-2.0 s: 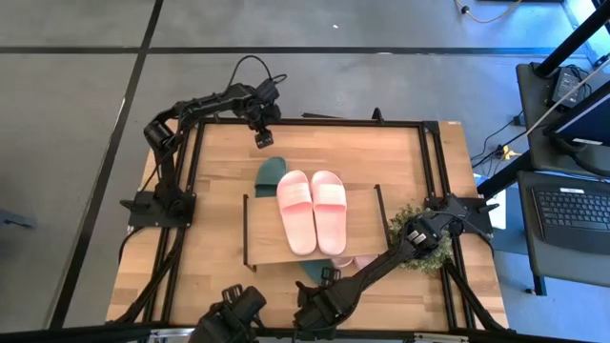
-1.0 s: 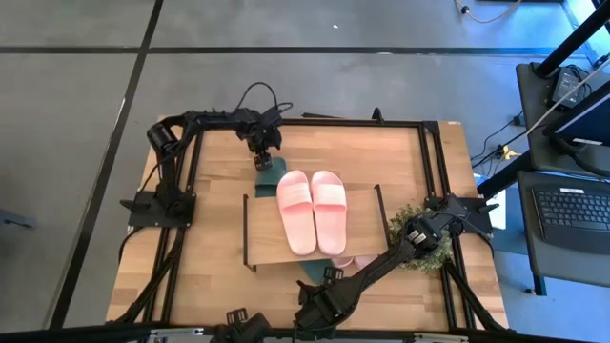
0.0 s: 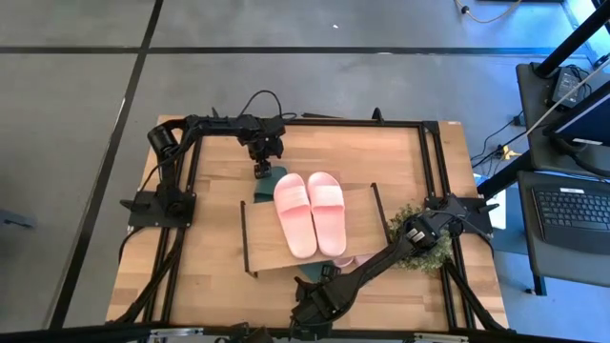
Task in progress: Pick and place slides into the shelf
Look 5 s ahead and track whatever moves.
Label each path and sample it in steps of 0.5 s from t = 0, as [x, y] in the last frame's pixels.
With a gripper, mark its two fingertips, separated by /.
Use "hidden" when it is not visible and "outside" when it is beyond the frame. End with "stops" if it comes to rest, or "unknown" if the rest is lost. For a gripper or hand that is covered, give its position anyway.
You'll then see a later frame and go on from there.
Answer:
wooden shelf with black frame: [314, 231] [314, 231] [314, 231] [311, 218] [311, 210] [311, 207] stops
pink slide: [295, 215] [295, 215] [295, 215] [292, 204] [293, 193] stops
pink slide: [327, 213] [327, 213] [327, 213] [324, 203] [326, 195] [325, 192] stops
robot's left gripper: [264, 164]/[265, 174] [259, 167]/[260, 178] [258, 168]/[260, 178] [258, 167]/[260, 177] [258, 167]/[260, 177] [258, 167]/[259, 177] [252, 149]/[254, 161] [242, 148]/[243, 161] [234, 166]/[234, 177] [242, 173]/[240, 186] [242, 175]/[240, 189]
robot's right gripper: [319, 308]/[323, 291] [316, 310]/[320, 293] [307, 320]/[311, 302] [290, 296]/[295, 279] [280, 283]/[286, 267] [276, 271]/[283, 256] [285, 283]/[291, 266] [319, 283]/[322, 265] [332, 298]/[331, 279] [336, 301]/[336, 284] [337, 297]/[336, 280]

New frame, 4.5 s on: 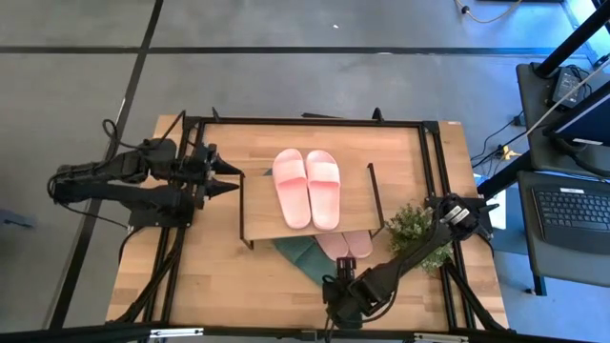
dark green slide: [303, 254] [303, 254] [303, 254] [303, 254] [303, 254] [305, 254] [298, 250] [298, 240] [298, 235] [297, 231] [296, 228]
robot's left gripper: [242, 173]/[240, 186] [242, 175]/[240, 189] [242, 178]/[240, 191] [242, 181]/[239, 195] [242, 181]/[239, 195] [242, 180]/[239, 194] [242, 182]/[239, 195] [239, 190]/[236, 203] stops
robot's right gripper: [336, 301]/[336, 284] [337, 297]/[336, 280] [335, 291]/[333, 274] [334, 291]/[330, 277] [334, 289]/[331, 279] [332, 287]/[332, 287] [305, 295]/[305, 294] [300, 275]/[300, 275] [291, 263]/[291, 263] [290, 252]/[290, 252] [287, 262]/[291, 257]

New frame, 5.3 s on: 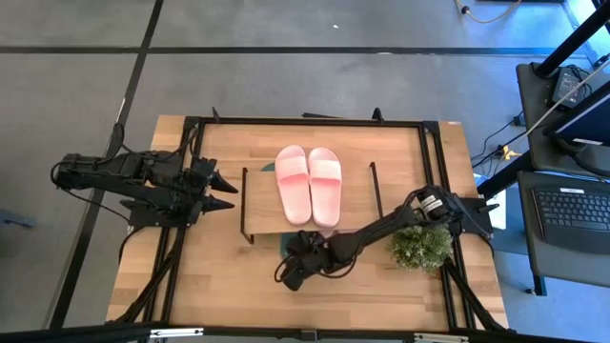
dark green slide: [295, 227] [295, 227] [295, 227] [295, 224] [296, 216] [296, 209] stops
robot's left gripper: [238, 193]/[235, 206] [238, 193]/[235, 206] [238, 193]/[235, 206] [238, 193]/[235, 206] [238, 193]/[235, 206] [238, 193]/[235, 206] [238, 193]/[235, 206] [236, 198]/[231, 211] [219, 168]/[211, 184] [220, 150]/[217, 167] [219, 140]/[219, 157]
robot's right gripper: [284, 263]/[292, 252] [281, 283]/[286, 269] [287, 280]/[293, 266] [287, 275]/[293, 262] [289, 264]/[296, 251] [287, 253]/[295, 241] [283, 258]/[290, 245] [288, 270]/[294, 253] [312, 247]/[313, 225] [333, 191]/[330, 169] [322, 134]/[322, 116]

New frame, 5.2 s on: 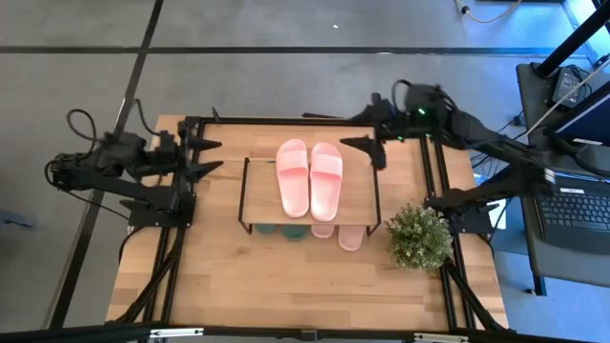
robot's left gripper: [223, 144]/[224, 161] [223, 137]/[229, 150] [220, 144]/[227, 154] [221, 150]/[227, 160] [232, 163]/[237, 173] stops
robot's right gripper: [339, 139]/[339, 123] [395, 136]/[400, 124] [400, 151]/[404, 140] [400, 156]/[405, 146] [387, 165]/[391, 156] [385, 168]/[389, 158] stops

